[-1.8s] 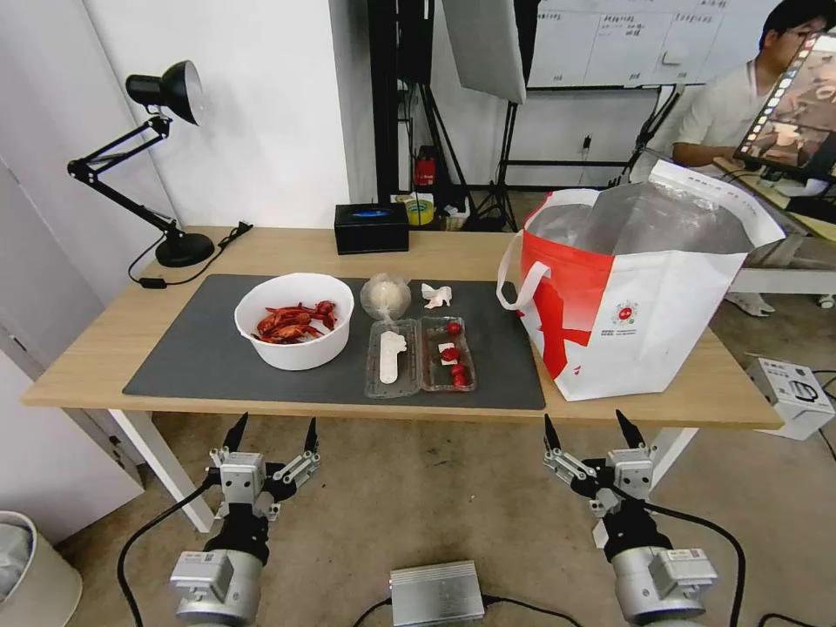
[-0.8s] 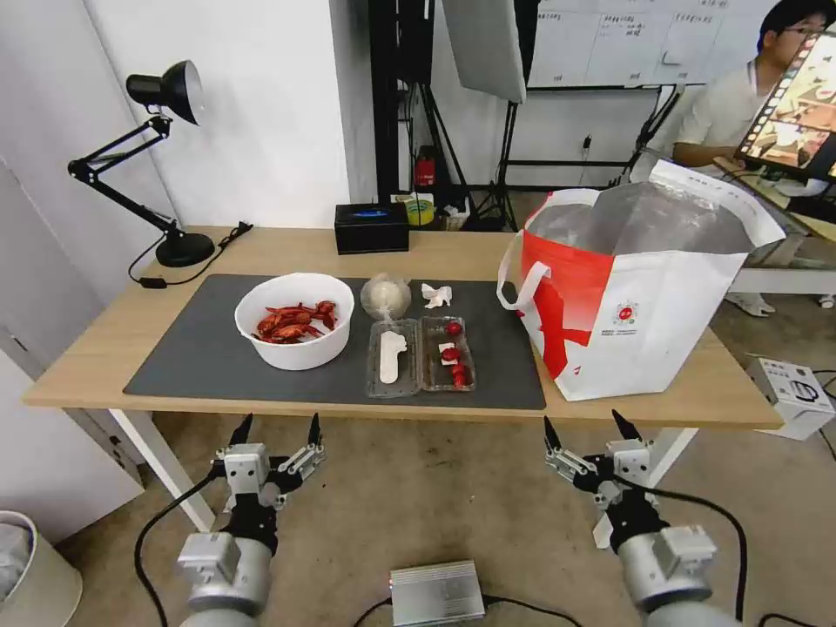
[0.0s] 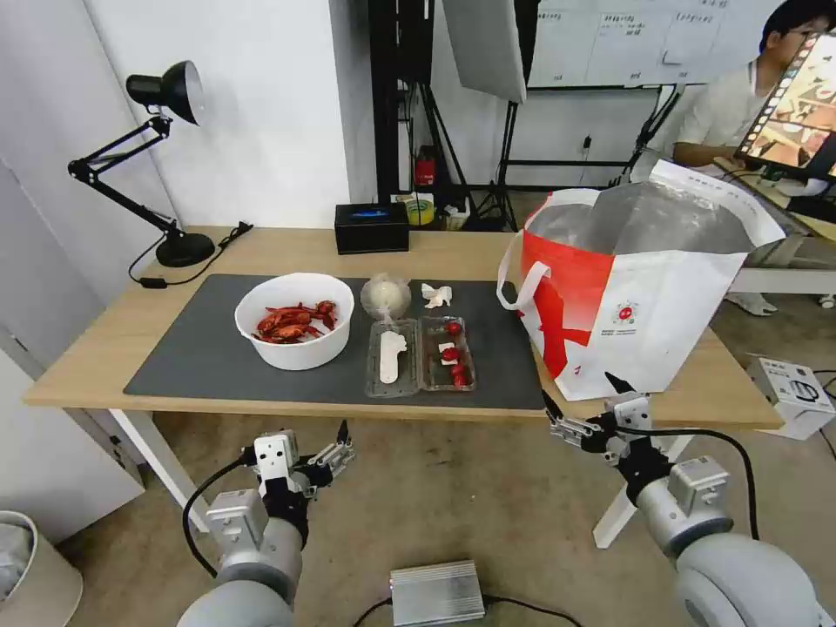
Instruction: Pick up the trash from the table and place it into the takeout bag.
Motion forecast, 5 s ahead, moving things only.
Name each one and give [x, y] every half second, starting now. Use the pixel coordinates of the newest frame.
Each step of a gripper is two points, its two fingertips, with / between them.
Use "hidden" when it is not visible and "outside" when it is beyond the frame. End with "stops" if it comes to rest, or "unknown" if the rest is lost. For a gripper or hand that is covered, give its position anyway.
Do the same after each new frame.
robot's left gripper: [281, 434]/[346, 423] [279, 435]/[344, 423] [283, 426]/[348, 415] [298, 425]/[359, 410] [335, 429]/[381, 397] [345, 429]/[388, 393] [351, 422]/[393, 386] [365, 420]/[406, 385] [379, 415]/[419, 381] [395, 406]/[435, 374] [393, 403]/[432, 371]
robot's right gripper: [608, 378]/[545, 395] [606, 378]/[543, 395] [598, 381]/[536, 399] [591, 380]/[529, 398] [585, 383]/[524, 401] [581, 384]/[520, 402] [581, 387]/[520, 405] [582, 388]/[522, 406] [584, 389]/[523, 406] [585, 394]/[524, 410] [575, 394]/[515, 411]

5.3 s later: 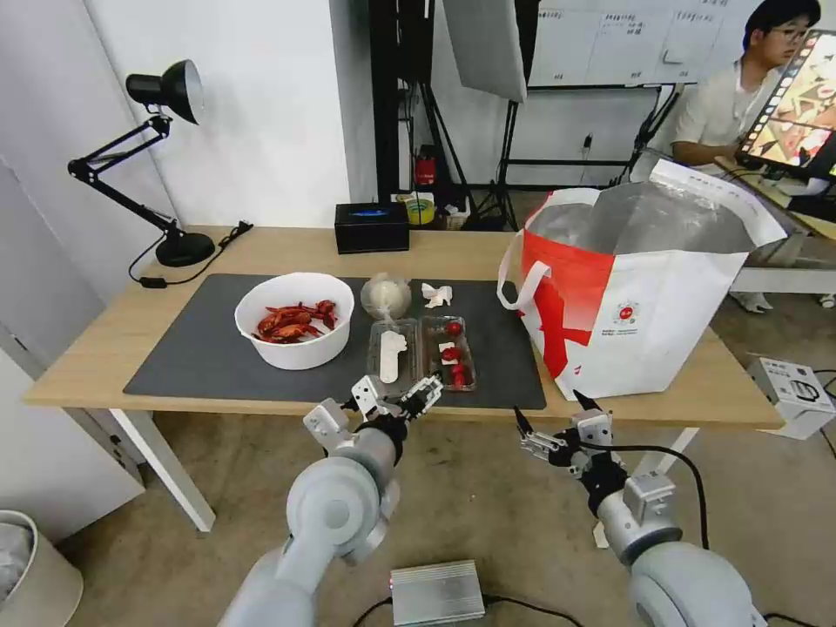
clear plastic clamshell container: [421, 357] [421, 357] [421, 357] [421, 357] [420, 355] [420, 353] [421, 351] [427, 349] [432, 346] [442, 346] [444, 348]
robot's left gripper: [401, 404]/[440, 371] [407, 403]/[446, 371] [408, 401]/[447, 369] [407, 397]/[445, 364] [404, 395]/[441, 361] [395, 386]/[432, 351] [383, 373]/[419, 338] [385, 362]/[420, 327] [394, 354]/[430, 320] [427, 358]/[466, 327] [438, 358]/[486, 337]
robot's right gripper: [576, 395]/[517, 411] [576, 396]/[517, 412] [576, 399]/[517, 414] [574, 401]/[515, 416] [573, 401]/[515, 416] [571, 403]/[513, 418] [567, 406]/[509, 422] [567, 408]/[508, 422] [569, 407]/[510, 422] [580, 405]/[520, 419] [589, 406]/[528, 420]

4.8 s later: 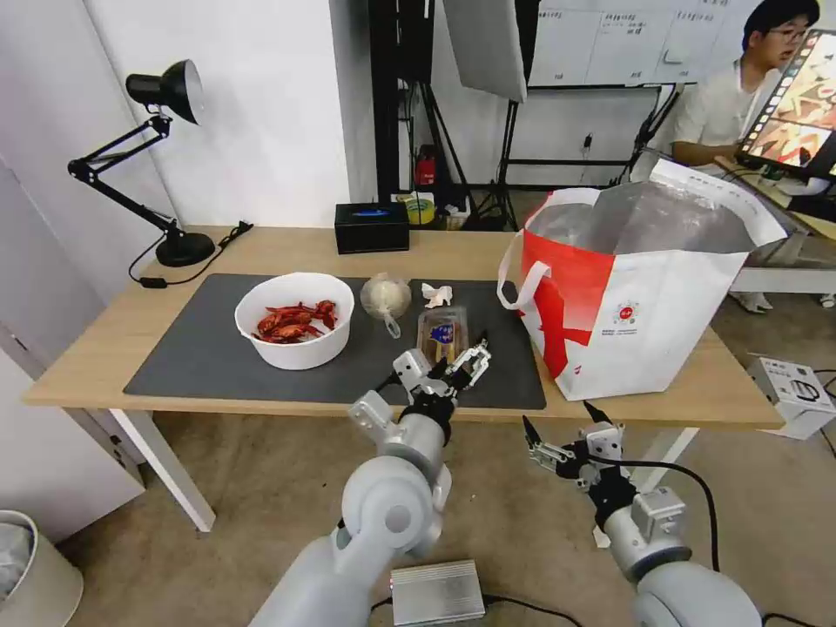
robot's left gripper: [445, 362]/[486, 333] [430, 324]/[479, 319] [437, 332]/[453, 337] [435, 351]/[435, 351] [438, 364]/[438, 364] [438, 363]/[438, 363] [440, 362]/[440, 363] [443, 362]/[444, 362] [450, 361]/[450, 361] stops
robot's right gripper: [586, 406]/[525, 420] [597, 407]/[534, 420] [600, 403]/[537, 416] [593, 396]/[531, 408] [561, 374]/[510, 370] [529, 361]/[490, 343] [509, 348]/[470, 329] [493, 348]/[454, 328] [482, 344]/[442, 325] [473, 347]/[434, 328] [465, 350]/[425, 333]

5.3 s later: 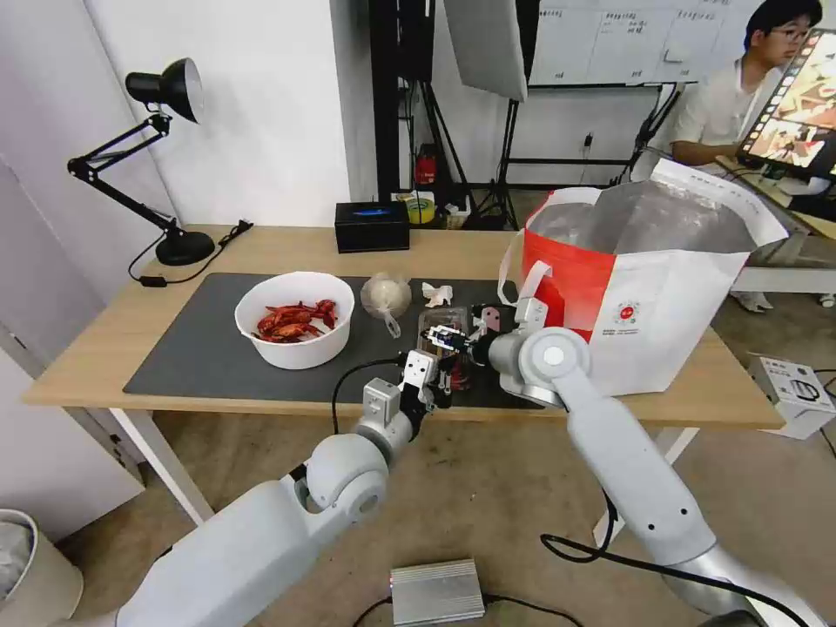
clear plastic clamshell container: [444, 349] [442, 349] [434, 350] [434, 351] [435, 351] [441, 331] [448, 306] [462, 276] [507, 227] [553, 178] [600, 174]
robot's left gripper: [455, 357]/[455, 358] [456, 357]/[456, 357] [457, 356]/[457, 356] [444, 351]/[445, 351] [409, 359]/[409, 359] [363, 358]/[377, 361] [335, 357]/[380, 365] [326, 359]/[385, 369] [328, 361]/[386, 370] stops
robot's right gripper: [462, 352]/[423, 335] [454, 352]/[424, 339] [447, 349]/[438, 345] [446, 349]/[446, 349] [447, 350]/[447, 350] [448, 336]/[448, 336] [455, 313]/[455, 313] [464, 264]/[463, 264] [496, 203]/[496, 203] [564, 165]/[563, 165] [637, 151]/[637, 151]

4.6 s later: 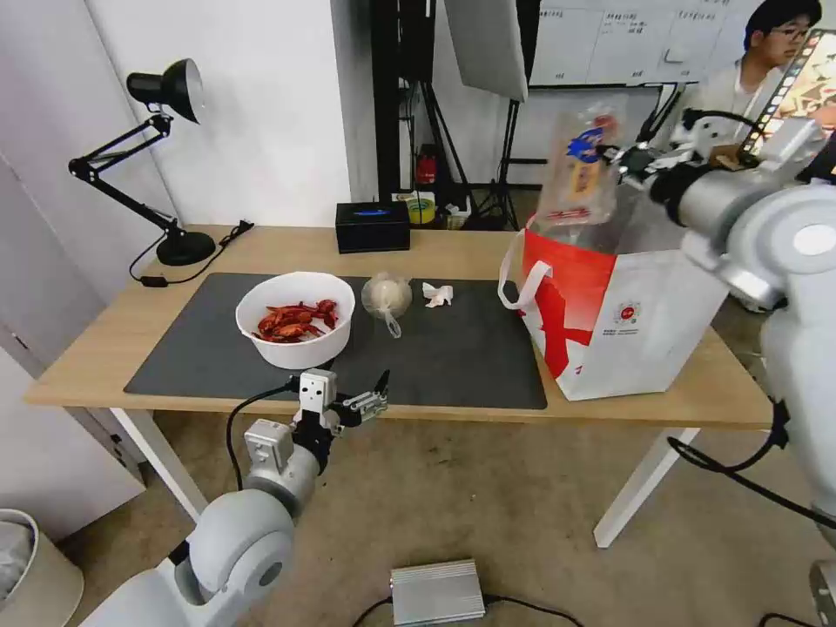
clear plastic clamshell container: [581, 165] [606, 177] [629, 189] [624, 203] [620, 210] hidden hidden hidden hidden hidden hidden
robot's left gripper: [330, 362]/[388, 373] [334, 361]/[392, 371] [332, 356]/[391, 367] [333, 356]/[393, 367] [333, 355]/[393, 366] [331, 351]/[391, 362] [328, 348]/[388, 359] [317, 347]/[376, 357] [307, 350]/[365, 362] [304, 360]/[361, 372] [303, 359]/[359, 372]
robot's right gripper: [594, 153]/[593, 153] [645, 158]/[644, 158] [649, 176]/[649, 176] [643, 192]/[642, 191] [644, 199]/[639, 196] [661, 196]/[633, 177] [663, 191]/[617, 163] [592, 243]/[540, 243] [555, 335]/[506, 355] [555, 357]/[507, 381] [550, 373]/[502, 395]

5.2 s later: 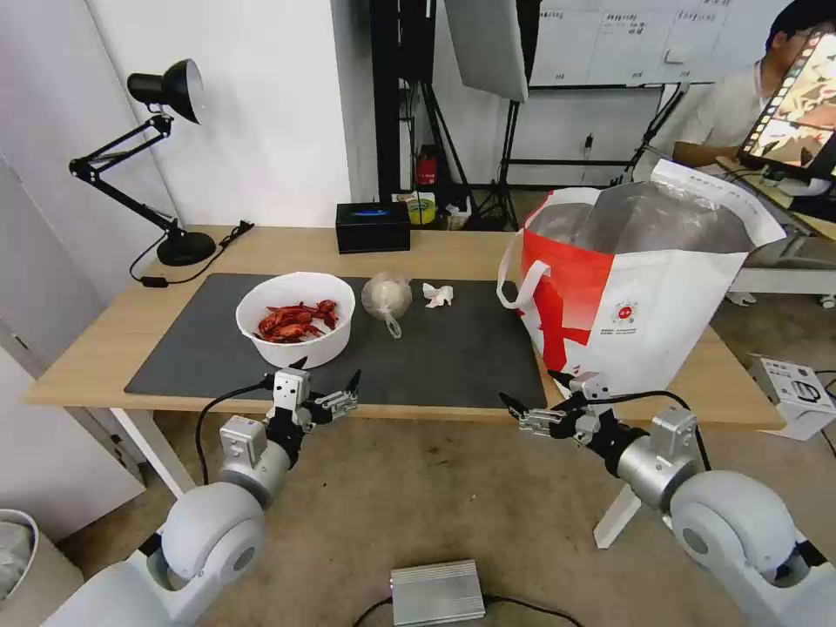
robot's right gripper: [550, 374]/[502, 397] [545, 381]/[497, 403] [513, 353]/[464, 371] [477, 330]/[427, 342] [468, 311]/[420, 320] [461, 291]/[416, 300] [469, 283]/[424, 293] [467, 278]/[423, 287] [464, 276]/[421, 285] [461, 280]/[419, 289] [461, 291]/[419, 299]

